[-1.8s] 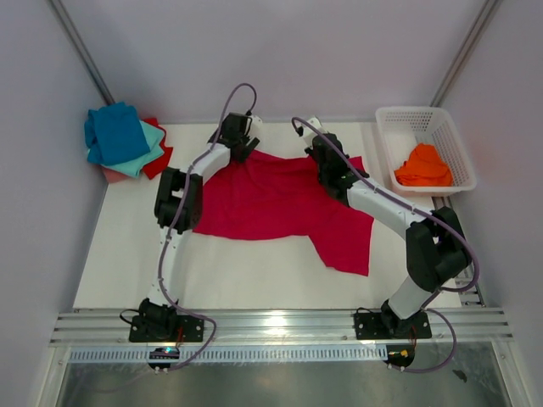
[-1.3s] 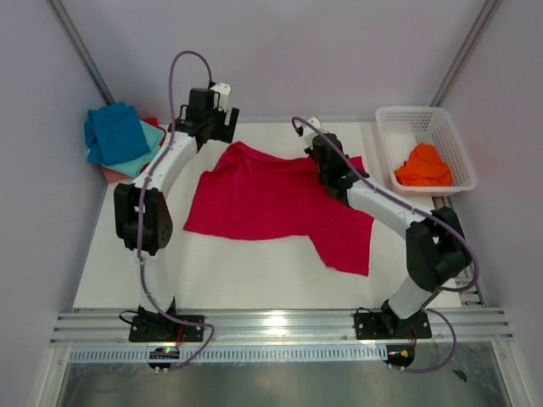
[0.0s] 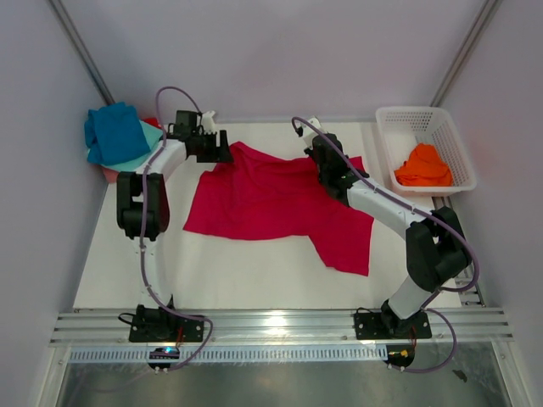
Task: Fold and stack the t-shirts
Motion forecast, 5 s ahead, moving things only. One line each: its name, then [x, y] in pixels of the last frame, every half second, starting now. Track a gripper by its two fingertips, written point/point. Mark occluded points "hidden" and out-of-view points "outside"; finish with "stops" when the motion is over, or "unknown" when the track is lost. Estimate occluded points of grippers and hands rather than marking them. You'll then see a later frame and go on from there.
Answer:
crimson t-shirt: [289, 202] [289, 202] [289, 202] [289, 202] [289, 202] [289, 202] [289, 201] [272, 186] [276, 172] [283, 162] [286, 161]
robot's left gripper: [219, 161]/[234, 161] [220, 164]/[234, 164] [218, 157]/[233, 158] [219, 155]/[233, 156] [220, 158]/[233, 158] [226, 159]/[228, 159] [222, 158]/[222, 158] [176, 102]/[176, 102] [160, 113]/[160, 113] [159, 109]/[159, 109] [159, 109]/[159, 109]
robot's right gripper: [332, 148]/[332, 148] [331, 148]/[331, 148] [331, 149]/[331, 149] [331, 150]/[331, 150] [331, 150]/[331, 150] [331, 150]/[331, 150] [332, 149]/[332, 149] [350, 116]/[350, 116] [383, 90]/[383, 90] [399, 80]/[399, 80] [397, 79]/[397, 79]

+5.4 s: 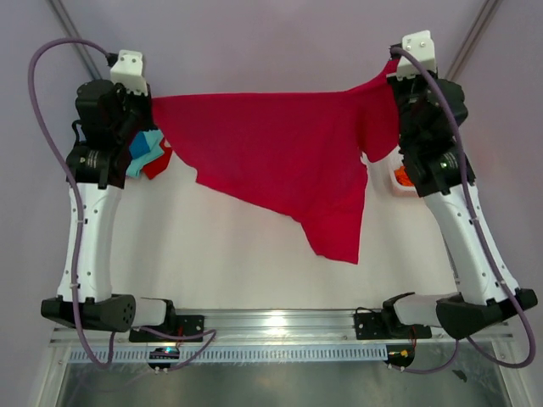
crimson t-shirt: [292, 153] [293, 166] [287, 245] [282, 292] [282, 273] [281, 239] [280, 220] [281, 223] [280, 217] [277, 207] [277, 203]
robot's left gripper: [151, 102]/[151, 102] [122, 112]/[122, 112] [60, 217]/[60, 217] [59, 255]/[59, 255] [105, 203]/[105, 203] [145, 157]/[145, 157] [174, 143]/[174, 143] [183, 152]/[183, 152] [192, 141]/[192, 141] [188, 134]/[188, 134] [187, 134]/[187, 134]
robot's right gripper: [418, 66]/[418, 66] [461, 93]/[461, 93] outside [528, 247]/[528, 247] [461, 176]/[461, 176] [405, 135]/[405, 135] [363, 128]/[363, 128] [356, 147]/[356, 147] [344, 127]/[344, 127] stops

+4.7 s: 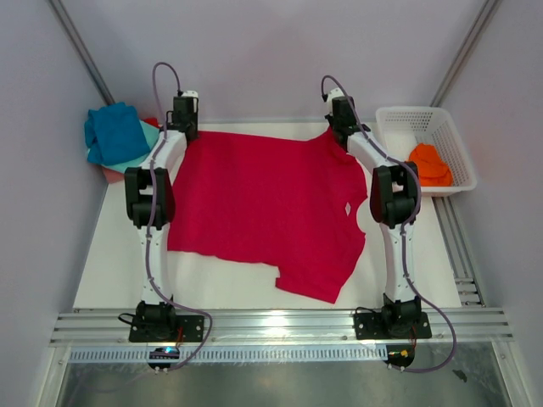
crimson t-shirt: [277, 205] [277, 202] [277, 200] [280, 196] [278, 201] [279, 199] [280, 199] [281, 199] [277, 203] [279, 194] [286, 180]
robot's left gripper: [186, 134]/[186, 134] [188, 133]/[188, 133] [194, 132]/[194, 132] [196, 129]/[196, 129] [195, 127]/[195, 127] [195, 126]/[195, 126] [206, 132]/[206, 132] [215, 131]/[215, 131] [196, 131]/[196, 131] [184, 124]/[184, 124] [167, 105]/[167, 105]
robot's right gripper: [346, 128]/[346, 128] [348, 128]/[348, 128] [350, 124]/[350, 124] [346, 106]/[346, 106] [333, 120]/[333, 120] [340, 117]/[340, 117] [347, 111]/[347, 111] [344, 126]/[344, 126] [344, 141]/[344, 141] [357, 116]/[357, 116] [380, 84]/[380, 84]

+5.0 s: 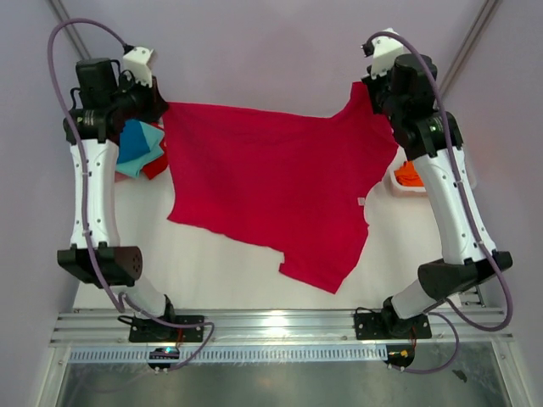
crimson t-shirt: [284, 180] [333, 174] [297, 253] [283, 250] [263, 214] [259, 194] [263, 186] stops
robot's left gripper: [168, 106]/[168, 106] [160, 168]/[160, 168] [147, 215]/[147, 215] [138, 207]/[138, 207] [147, 150]/[147, 150] [161, 136]/[161, 136] [180, 122]/[180, 122] [196, 118]/[196, 118] [191, 118]/[191, 118] [189, 118]/[189, 118] [196, 118]/[196, 118]
robot's right gripper: [378, 86]/[378, 86] [435, 88]/[435, 88] [431, 188]/[431, 188] [448, 186]/[448, 186] [384, 131]/[384, 131] [361, 119]/[361, 119] [360, 106]/[360, 106] [354, 115]/[354, 115] [353, 115]/[353, 115] [346, 116]/[346, 116] [347, 123]/[347, 123]

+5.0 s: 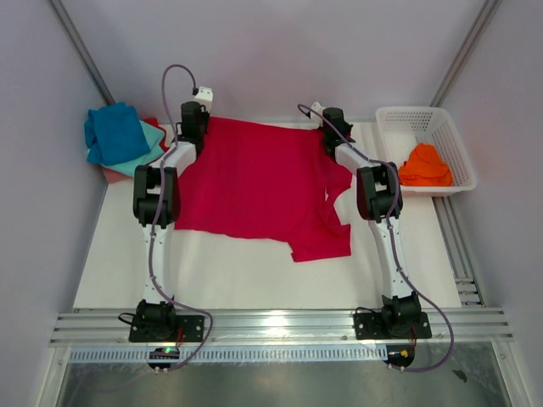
robot's left gripper: [197, 118]/[197, 118] [193, 117]/[217, 122] [191, 118]/[216, 123] [177, 112]/[204, 118] [196, 133]/[218, 142] [198, 166]/[217, 174] [179, 156]/[202, 160] [175, 162]/[198, 166] [164, 182]/[185, 183] [162, 191]/[182, 194] [163, 199]/[181, 202]
robot's right gripper: [347, 123]/[347, 123] [341, 128]/[356, 111] [343, 125]/[361, 111] [404, 59]/[441, 56] [353, 184]/[374, 165] [377, 166]/[405, 152] [442, 177]/[473, 182] [363, 206]/[380, 196] [359, 233]/[375, 223] [340, 228]/[352, 215] [341, 237]/[352, 224]

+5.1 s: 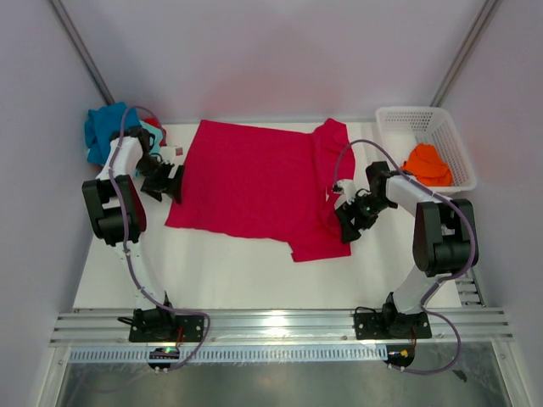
robot's left gripper: [163, 201]/[181, 203] [166, 203]/[182, 205] [167, 204]/[182, 206] [168, 206]/[183, 207] [173, 206]/[182, 207] [179, 206]/[181, 206] [175, 217]/[183, 217] [163, 215]/[171, 215] [163, 216]/[170, 217] stops
robot's right gripper: [342, 242]/[354, 230] [340, 226]/[352, 214] [316, 221]/[325, 206] [319, 230]/[329, 216] [329, 222]/[333, 218] [334, 221]/[336, 220] [335, 219]/[337, 218] [336, 218]/[337, 216] [340, 216]/[341, 215] [358, 203]/[359, 203] [371, 209]/[371, 209]

